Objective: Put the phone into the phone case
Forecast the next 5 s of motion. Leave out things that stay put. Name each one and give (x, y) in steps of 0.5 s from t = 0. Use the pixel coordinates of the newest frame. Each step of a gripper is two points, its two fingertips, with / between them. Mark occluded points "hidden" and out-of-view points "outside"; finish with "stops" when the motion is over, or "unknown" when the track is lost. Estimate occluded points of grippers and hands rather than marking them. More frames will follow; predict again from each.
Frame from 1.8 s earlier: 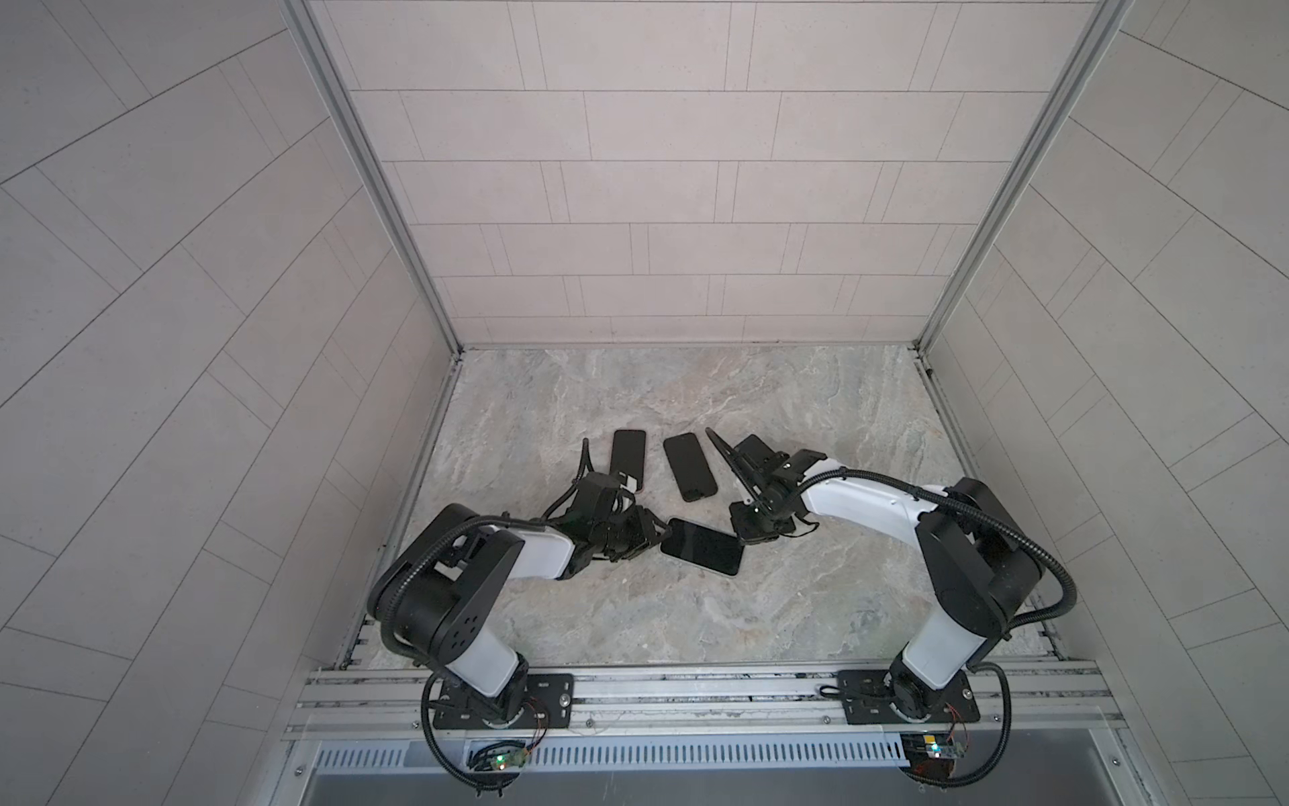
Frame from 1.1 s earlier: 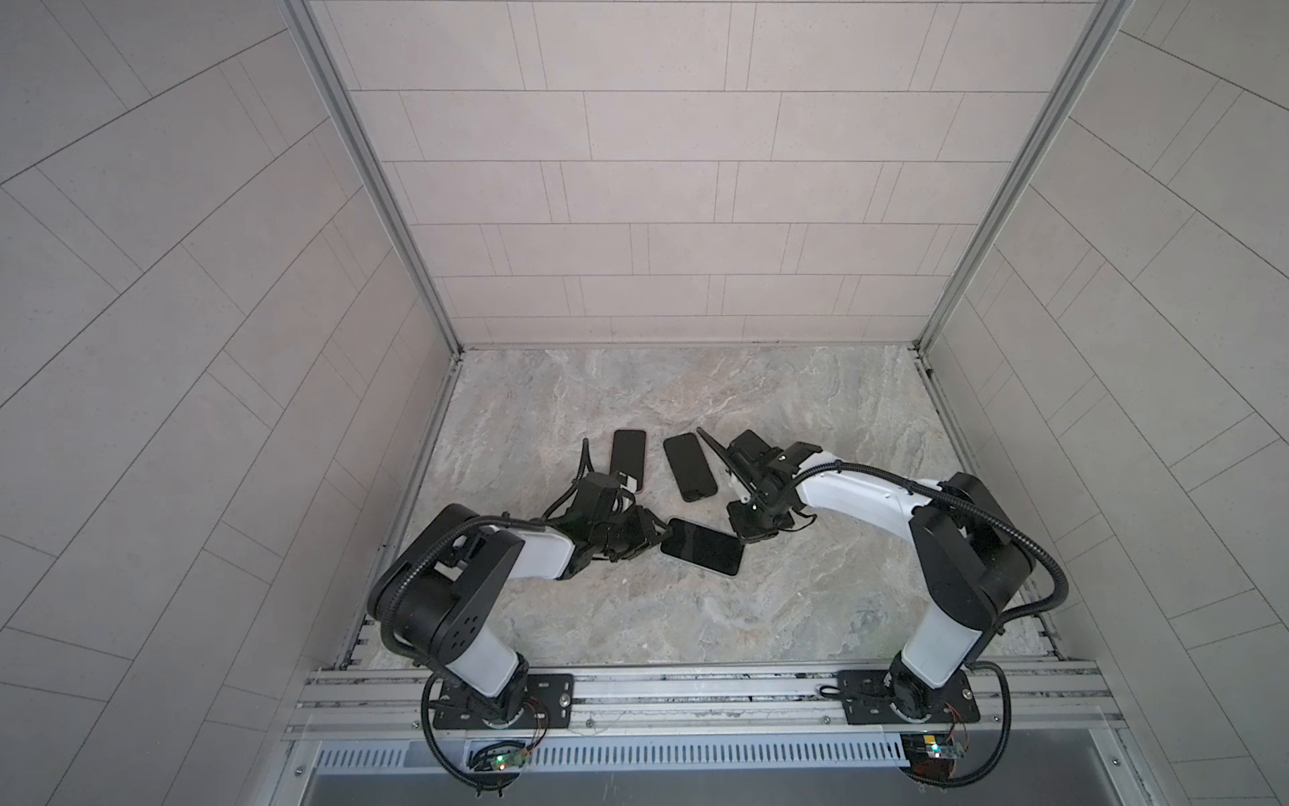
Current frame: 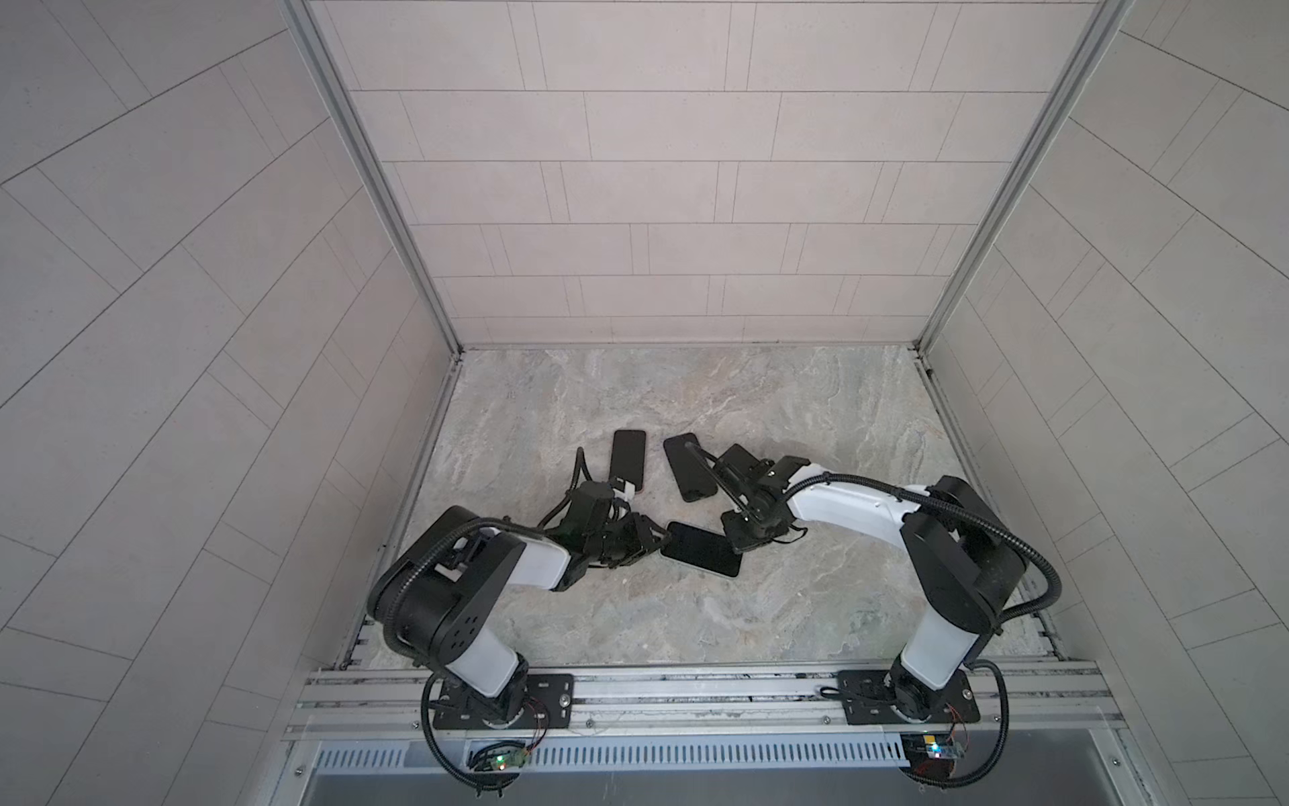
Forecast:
black phone in case: (701, 548) (701, 548) (701, 549) (701, 550) (701, 550) (701, 549) (701, 548) (701, 548) (701, 548) (708, 528) (730, 484)
right gripper: (731, 546)/(737, 550) (725, 548)/(731, 552) (703, 545)/(709, 549) (681, 541)/(687, 545) (667, 532)/(673, 536) (692, 503)/(716, 523) (700, 528)/(727, 549) (698, 553)/(723, 572) (696, 558)/(720, 575) (702, 542)/(726, 547) (720, 497)/(749, 489)

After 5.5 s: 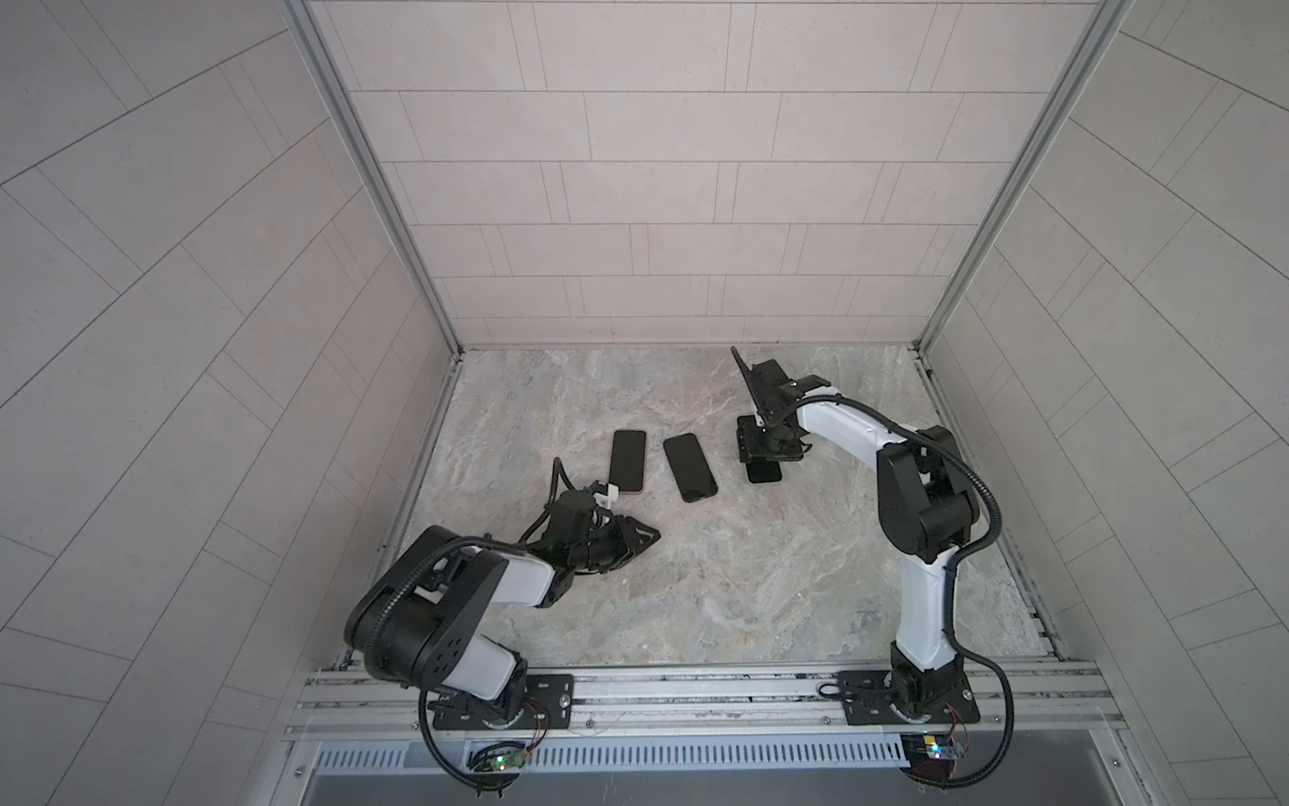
left gripper: (661, 530)/(659, 536) (661, 530)/(659, 536) (661, 530)/(659, 536) (659, 528)/(659, 534) (642, 515)/(644, 521) (566, 502)/(595, 497) (507, 498)/(558, 480) (480, 493)/(541, 476) (490, 485)/(551, 476) (495, 486)/(554, 476) (489, 476)/(546, 465)
right gripper: (739, 455)/(779, 451) (735, 455)/(777, 461) (727, 455)/(779, 463) (753, 455)/(802, 467) (792, 478)/(806, 459) (839, 508)/(842, 466) (867, 507)/(895, 485) (880, 482)/(938, 499) (878, 483)/(937, 498) (868, 488)/(927, 496) (856, 467)/(912, 476)

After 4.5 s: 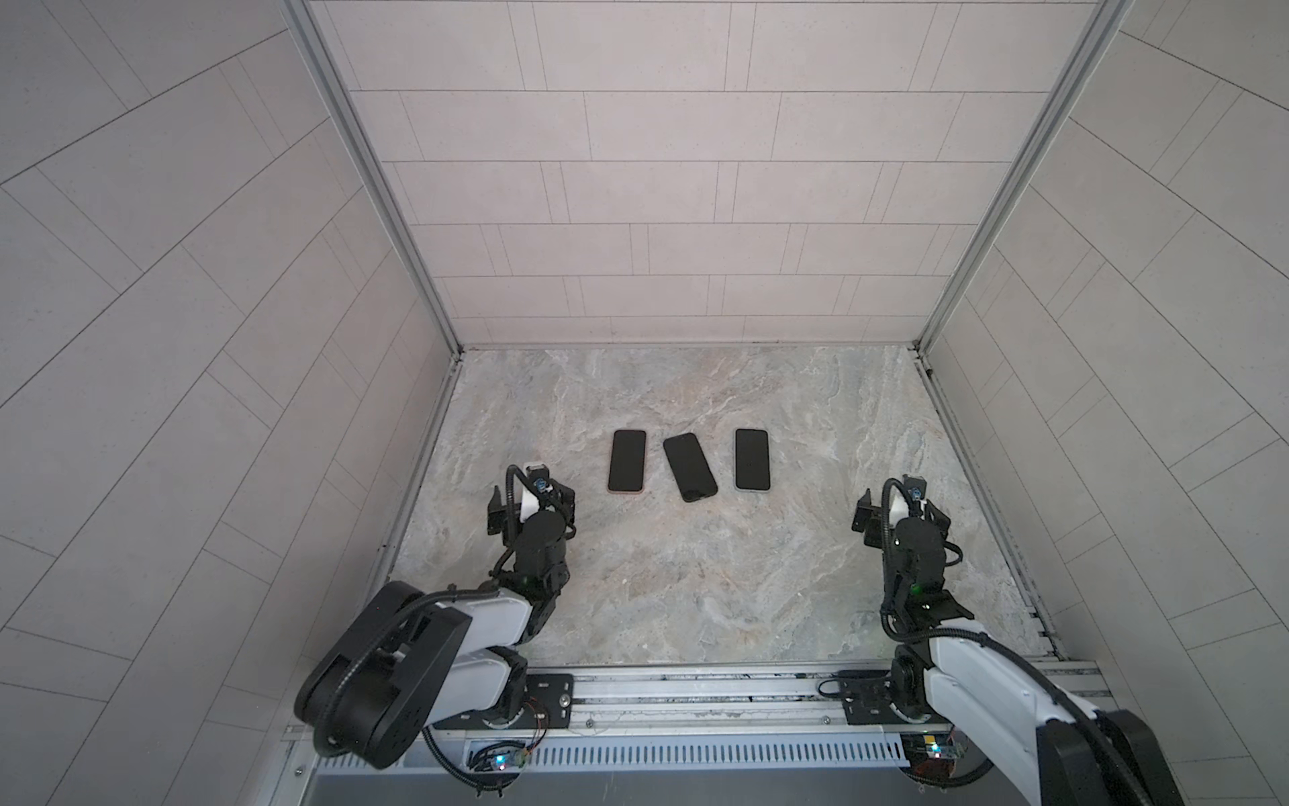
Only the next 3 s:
left gripper: (495, 486)/(554, 476) (489, 476)/(546, 465) (495, 467)/(550, 459) (482, 449)/(539, 439) (500, 459)/(557, 452) stops
right gripper: (868, 488)/(927, 496) (856, 467)/(912, 476) (846, 465)/(902, 474) (835, 452)/(893, 457) stops

